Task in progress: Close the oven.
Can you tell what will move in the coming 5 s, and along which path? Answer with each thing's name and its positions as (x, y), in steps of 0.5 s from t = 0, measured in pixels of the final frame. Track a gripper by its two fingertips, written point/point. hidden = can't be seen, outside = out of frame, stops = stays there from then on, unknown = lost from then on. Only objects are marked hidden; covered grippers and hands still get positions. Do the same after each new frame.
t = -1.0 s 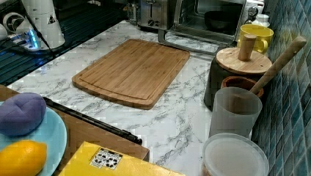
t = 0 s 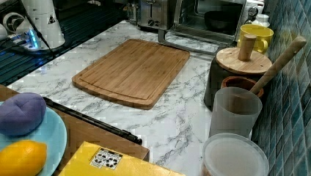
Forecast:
glass oven door: (196, 41) (196, 41) (196, 41) (196, 41) (196, 41) (196, 41) (196, 40) (196, 39) (197, 37) (198, 34) (201, 26)
robot gripper: outside outside (174, 32)/(188, 35) (173, 35)/(187, 38) (172, 37)/(186, 41) (172, 39)/(186, 42) (173, 41)/(187, 44) (175, 39)/(187, 43) (177, 36)/(188, 39) (180, 32)/(189, 35) (185, 23)/(194, 25)

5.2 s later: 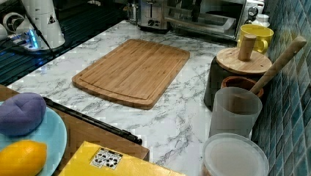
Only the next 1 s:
glass oven door: (202, 23) (204, 19) (207, 14)

